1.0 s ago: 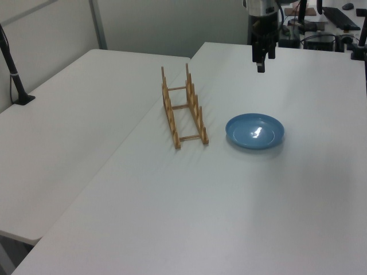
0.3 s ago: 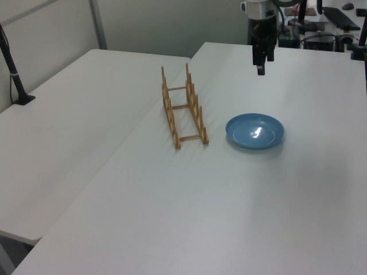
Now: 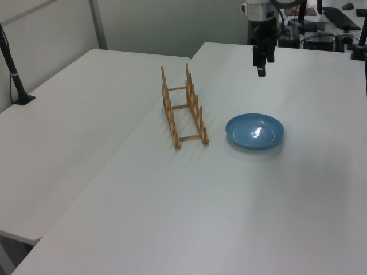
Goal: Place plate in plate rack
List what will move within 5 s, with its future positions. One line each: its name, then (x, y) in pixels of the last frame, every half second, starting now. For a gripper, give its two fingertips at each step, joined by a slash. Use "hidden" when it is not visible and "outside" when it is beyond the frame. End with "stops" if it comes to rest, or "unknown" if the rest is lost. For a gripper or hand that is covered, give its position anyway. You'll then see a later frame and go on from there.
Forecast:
blue plate: (255, 131) (255, 131) (255, 131) (255, 131) (254, 131) (249, 131) (244, 124) (236, 98) (218, 63) (200, 57) (192, 65)
gripper: (271, 63)/(262, 76) (268, 64)/(261, 76) (266, 88)/(262, 98) (257, 107)/(255, 115) (254, 116)/(252, 123) (251, 118)/(251, 119) (248, 111)/(247, 112) (240, 76)/(240, 76) (223, 35)/(223, 36) (206, 31)/(206, 32) (200, 36)/(199, 37)

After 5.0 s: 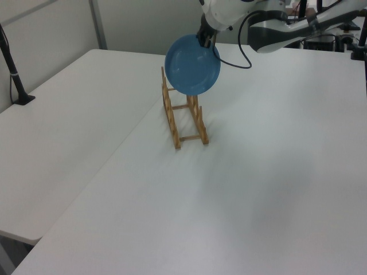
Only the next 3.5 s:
blue plate: (192, 65) (191, 79) (190, 77) (191, 83) (190, 97) stops
gripper: (199, 36)/(199, 37) (196, 50)/(196, 51) (196, 47)/(196, 48) (196, 53)/(196, 54) (194, 69)/(194, 71) (195, 66)/(192, 82) (194, 69)/(183, 93) (203, 91)/(186, 104)

